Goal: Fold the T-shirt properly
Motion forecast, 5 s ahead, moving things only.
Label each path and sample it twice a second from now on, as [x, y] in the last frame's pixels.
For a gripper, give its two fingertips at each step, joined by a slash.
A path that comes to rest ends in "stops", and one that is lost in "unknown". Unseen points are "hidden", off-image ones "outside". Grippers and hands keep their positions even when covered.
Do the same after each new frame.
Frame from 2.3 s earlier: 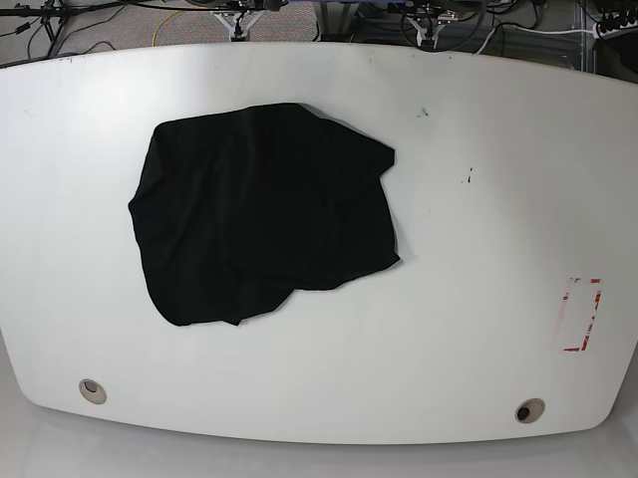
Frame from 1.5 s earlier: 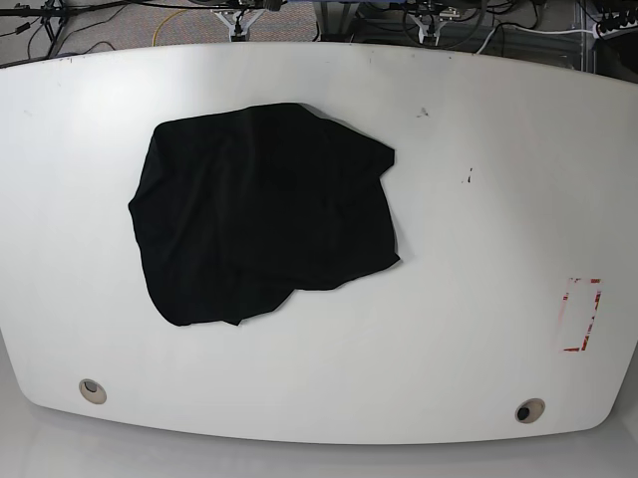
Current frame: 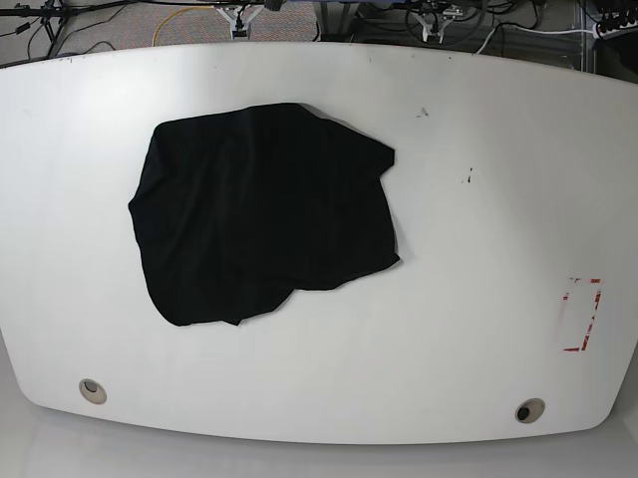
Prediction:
robot's left gripper: [441, 7]/[411, 4] [441, 6]/[411, 3] [441, 7]/[411, 3] [443, 6]/[413, 3] outside [451, 1]/outside outside outside stops

